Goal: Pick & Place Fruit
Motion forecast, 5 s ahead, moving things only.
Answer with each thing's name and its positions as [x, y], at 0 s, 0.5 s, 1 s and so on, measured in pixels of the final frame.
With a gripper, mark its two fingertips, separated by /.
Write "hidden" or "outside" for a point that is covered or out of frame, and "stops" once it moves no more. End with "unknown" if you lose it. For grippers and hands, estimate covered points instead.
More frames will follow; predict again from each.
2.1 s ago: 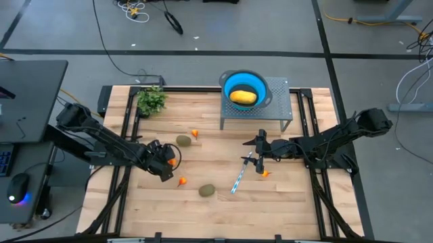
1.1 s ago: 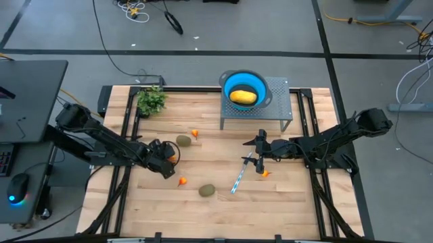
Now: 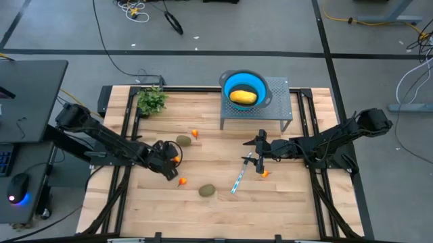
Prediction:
small orange pear-shaped fruit: [175, 159] [207, 126] [224, 94] [231, 92] [237, 86] [244, 87] stops
robot's left gripper: [177, 158]/[179, 163] [208, 120]/[211, 127] [225, 90]/[228, 97] [235, 80]/[239, 87] [230, 80]/[235, 90] [203, 106]/[207, 117] [191, 129]/[195, 141] [185, 132]/[190, 143] [183, 133]/[187, 145] stops

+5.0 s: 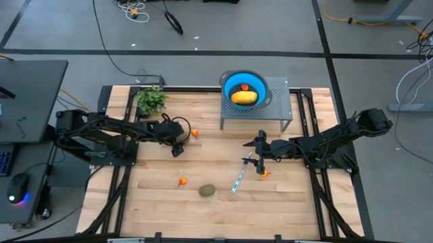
small orange pear-shaped fruit: [244, 87] [244, 87] [244, 87] [244, 87] [244, 87] [246, 87] [252, 89] stops
brown-green kiwi: [183, 138] [184, 136] [206, 104] [219, 86] [235, 81] [238, 84] [243, 86] stops
robot's left gripper: [181, 134]/[185, 143] [183, 134]/[188, 141] [207, 97]/[212, 107] [217, 80]/[222, 91] [234, 77]/[239, 87] [233, 77]/[240, 89] [221, 78]/[229, 91] [202, 107]/[209, 119] [193, 119]/[202, 128] [188, 123]/[197, 129] [190, 125]/[199, 132]

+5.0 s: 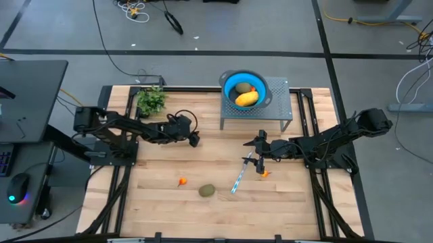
small orange pear-shaped fruit: hidden [194, 132] [194, 132] [194, 132] [194, 132] [196, 132] [203, 113] [210, 91] [217, 84] [228, 83] [229, 82]
robot's left gripper: [190, 125]/[199, 132] [189, 127]/[198, 134] [190, 128]/[197, 133] [191, 129]/[196, 132] [192, 130]/[196, 134] [196, 131]/[200, 134] [203, 108]/[207, 113] [209, 85]/[214, 90] [218, 80]/[222, 85] [229, 79]/[233, 85] [228, 79]/[232, 85]

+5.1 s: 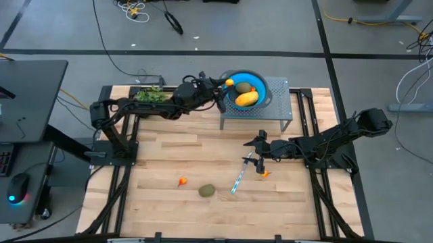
small orange pear-shaped fruit: [229, 82] [228, 80] [230, 88] [233, 95] stops
robot's left gripper: [228, 80]/[232, 85] [227, 77]/[231, 83] [226, 78]/[231, 84] [226, 79]/[233, 88] [223, 102]/[228, 113] [213, 128]/[217, 138] [208, 131]/[211, 140] [204, 131]/[208, 140] stops
robot's right gripper: [242, 158]/[243, 145] [242, 158]/[243, 145] [242, 158]/[243, 145] [242, 158]/[244, 145] [243, 158]/[244, 146] [243, 159]/[244, 147] [257, 180]/[254, 168] [262, 181]/[260, 168] stops

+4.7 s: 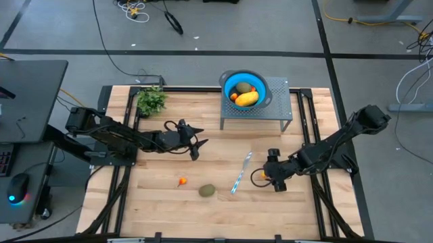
small orange pear-shaped fruit: [265, 173] [265, 174] [265, 174] [264, 174] [258, 174] [245, 143] [242, 106] [246, 90] [250, 89] stops
robot's left gripper: [204, 130]/[208, 139] [204, 130]/[208, 140] [203, 131]/[208, 140] [203, 131]/[208, 140] [204, 131]/[208, 139] [203, 129]/[208, 138] [204, 129]/[208, 138] [204, 129]/[208, 138] [204, 129]/[208, 138] [204, 130]/[208, 139] [209, 144]/[210, 153]
robot's right gripper: [265, 179]/[263, 167] [264, 178]/[262, 166] [263, 179]/[262, 168] [263, 177]/[262, 170] [258, 177]/[257, 171] [241, 145]/[244, 139] [237, 107]/[242, 101] [242, 91]/[247, 86] [240, 92]/[251, 83] [235, 117]/[244, 106] [235, 162]/[236, 149]

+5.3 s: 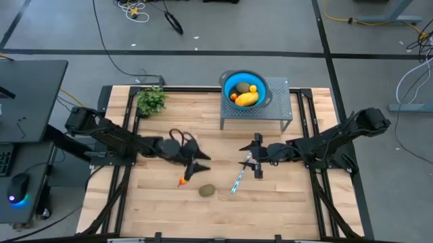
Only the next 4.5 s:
brown-green kiwi: [207, 190] [207, 190] [207, 190] [207, 190] [207, 190] [207, 190] [207, 190] [205, 191] [207, 188] [212, 179]
robot's left gripper: [211, 160]/[211, 169] [209, 168]/[211, 179] [208, 172]/[211, 182] [211, 182]/[214, 194] [206, 182]/[209, 194] [208, 181]/[212, 197] [206, 181]/[213, 196] [207, 180]/[212, 194] [208, 178]/[212, 189] [212, 172]/[217, 182]
robot's right gripper: [239, 163]/[239, 150] [243, 161]/[243, 148] [242, 158]/[243, 145] [243, 164]/[243, 152] [243, 164]/[244, 153] [243, 164]/[244, 152] [241, 152]/[243, 140] stops

